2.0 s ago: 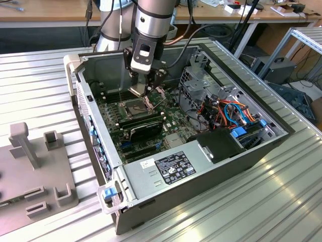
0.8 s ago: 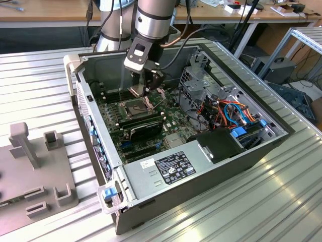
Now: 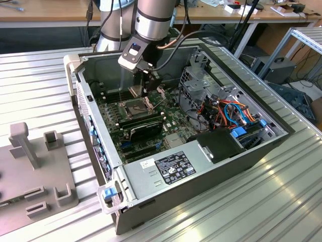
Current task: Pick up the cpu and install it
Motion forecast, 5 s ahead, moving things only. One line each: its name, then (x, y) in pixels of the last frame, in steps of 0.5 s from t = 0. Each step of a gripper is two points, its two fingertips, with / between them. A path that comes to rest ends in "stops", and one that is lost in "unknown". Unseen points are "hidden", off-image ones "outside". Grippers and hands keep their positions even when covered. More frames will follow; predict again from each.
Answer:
silver square CPU: (137, 90) (137, 91) (137, 91) (137, 93) (137, 94) (137, 96) (137, 97) (137, 98) (137, 99) stops
gripper: (144, 95)/(137, 85) (143, 96)/(138, 86) (143, 96)/(138, 86) (145, 96)/(139, 86) (144, 97)/(138, 87) (144, 99)/(138, 89) (144, 101)/(137, 91) (143, 102)/(138, 92) (143, 104)/(138, 93) stops

